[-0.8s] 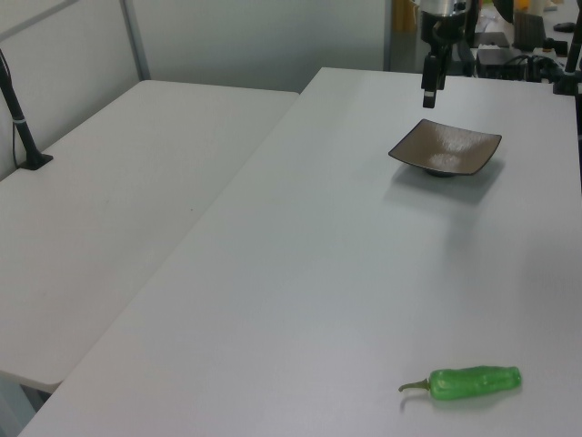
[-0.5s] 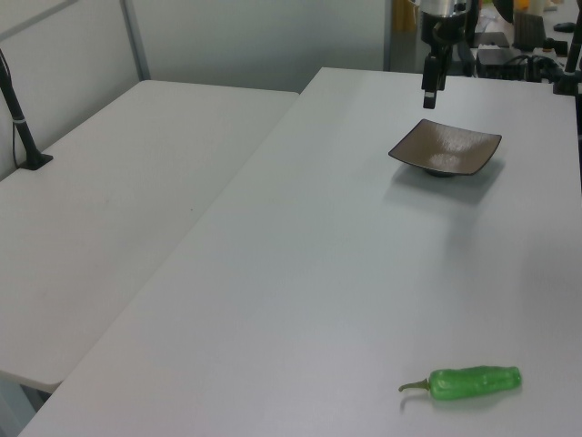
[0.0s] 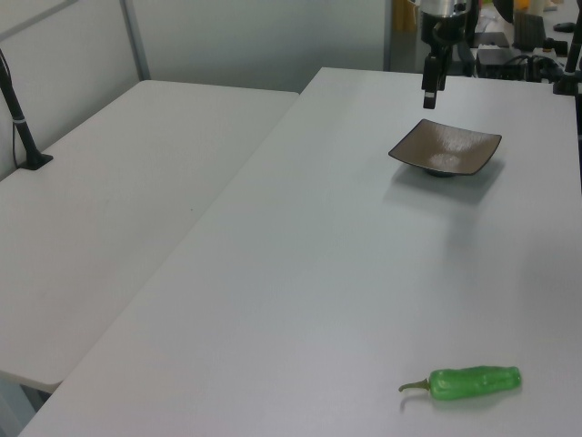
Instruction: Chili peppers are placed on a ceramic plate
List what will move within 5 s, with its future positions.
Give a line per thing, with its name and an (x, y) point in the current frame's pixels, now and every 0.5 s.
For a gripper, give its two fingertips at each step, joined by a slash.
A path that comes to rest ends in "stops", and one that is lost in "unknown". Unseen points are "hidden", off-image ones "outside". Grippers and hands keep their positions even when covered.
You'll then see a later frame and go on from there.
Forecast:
green chili pepper: (469, 382) (469, 382) (469, 382) (469, 382) (469, 382) (469, 382) (469, 382) (469, 382) (471, 386) (454, 366) (441, 319)
gripper: (439, 91)/(430, 109) (432, 105)/(425, 123) (421, 163)/(418, 186) (434, 214)/(437, 243) (440, 274)/(450, 306) (443, 307)/(456, 342) (446, 339)/(455, 376) (460, 366)/(472, 407) (465, 386)/(471, 407) (451, 374)/(456, 391) (432, 321)/(437, 337)

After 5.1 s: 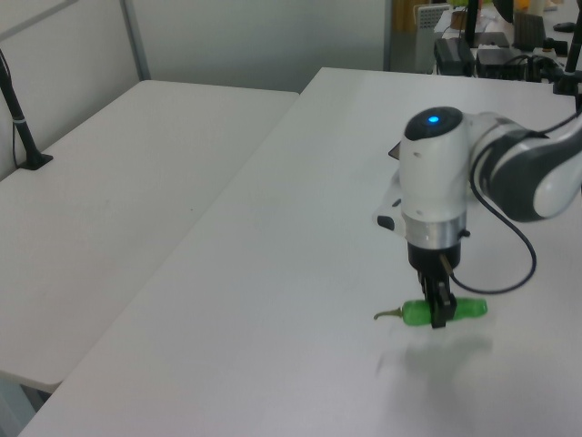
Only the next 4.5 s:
green chili pepper: (439, 311) (423, 243) (420, 191) (427, 149) (449, 127) (458, 152) stops
gripper: (432, 312)/(438, 328) (418, 241)/(424, 253) (413, 188)/(418, 200) (424, 148)/(427, 159) (444, 122)/(448, 132) (440, 112)/(445, 135) (434, 109)/(431, 131) (446, 85)/(440, 102) (432, 98)/(424, 117) (434, 103)/(426, 122)

